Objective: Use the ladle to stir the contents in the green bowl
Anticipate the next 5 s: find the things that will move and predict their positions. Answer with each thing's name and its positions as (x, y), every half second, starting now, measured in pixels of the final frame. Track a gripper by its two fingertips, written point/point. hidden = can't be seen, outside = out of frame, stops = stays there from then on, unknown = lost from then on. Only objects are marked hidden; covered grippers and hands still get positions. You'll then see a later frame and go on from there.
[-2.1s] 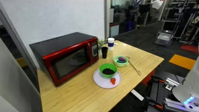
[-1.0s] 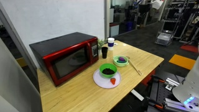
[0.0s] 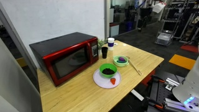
gripper: (144, 27)/(140, 31) (150, 44)/(144, 48) (145, 50)/(137, 53) (143, 57)/(135, 59) (145, 58)/(137, 61) (146, 60)/(138, 63) (142, 62)/(134, 65) (139, 63)/(131, 66) (135, 63)/(128, 64) (136, 62)/(129, 63) (136, 62)/(129, 63)

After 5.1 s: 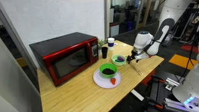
wooden ladle: (134, 65) (134, 65) (134, 65) (134, 65) (135, 65) (136, 65) (138, 61) (142, 54) (145, 48) (144, 45) (139, 48)
gripper: (136, 62)/(129, 63) (136, 62)/(129, 63) (136, 63)/(129, 64) (137, 63)/(129, 64) (136, 63)/(132, 64) (135, 64)/(134, 64) (135, 63)/(134, 63) (137, 58)/(136, 59) (144, 46)/(142, 47) (141, 44)/(140, 45) (135, 48)/(135, 49)

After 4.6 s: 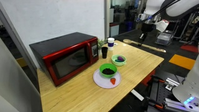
wooden ladle: (143, 45) (137, 49) (133, 58) (128, 57) (122, 55) (119, 54) (118, 53) (118, 52) (118, 52) (117, 51) (116, 49)
gripper: (140, 45)/(139, 46) (134, 49)/(134, 50) (131, 58)/(133, 60) (127, 61)/(129, 62) (121, 56)/(123, 57) (117, 52)/(119, 53) (117, 50)/(119, 52) (117, 50)/(119, 52) (117, 50)/(119, 52) (118, 50)/(120, 52) (114, 45)/(116, 46)

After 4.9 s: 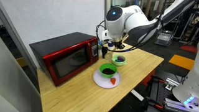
wooden ladle: (116, 48) (117, 51) (117, 54) (117, 56) (117, 58) (116, 61) (114, 61) (114, 61) (113, 61) (113, 60) (113, 60)
gripper: (116, 47)/(117, 48) (112, 48)/(114, 49) (113, 52)/(116, 53) (115, 53)/(117, 54) (114, 55)/(117, 56) (114, 58)/(116, 59) (114, 58)/(116, 59) (114, 58)/(116, 59) (114, 61)/(116, 62) (113, 61)/(116, 62) (112, 59)/(114, 60)

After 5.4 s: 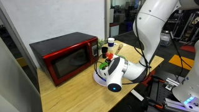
wooden ladle: (113, 59) (112, 59) (111, 59) (111, 59) (112, 58) (111, 59) (110, 58) (109, 57) (106, 55) (104, 53) (103, 51)
gripper: (111, 59)/(113, 60) (108, 62)/(110, 63) (108, 63)/(110, 64) (110, 60)/(112, 61) (111, 58)/(113, 59) (109, 59)/(111, 60) (107, 62)/(109, 63) (107, 61)/(109, 62) (104, 57)/(106, 57) (99, 54)/(102, 55) (100, 54)/(102, 54)

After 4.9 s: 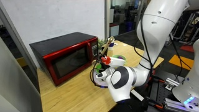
wooden ladle: (103, 52) (104, 49) (109, 44) (118, 41) (129, 42) (137, 42) (141, 39) (142, 39) (142, 39) (141, 38) (134, 44)
gripper: (100, 54)/(102, 54) (101, 52)/(103, 52) (106, 47)/(108, 48) (116, 44)/(117, 45) (127, 44)/(128, 45) (135, 43)/(136, 44) (139, 40)/(139, 42) (139, 40)/(139, 42) (139, 41)/(139, 43) (140, 38)/(139, 40) (133, 44)/(131, 45)

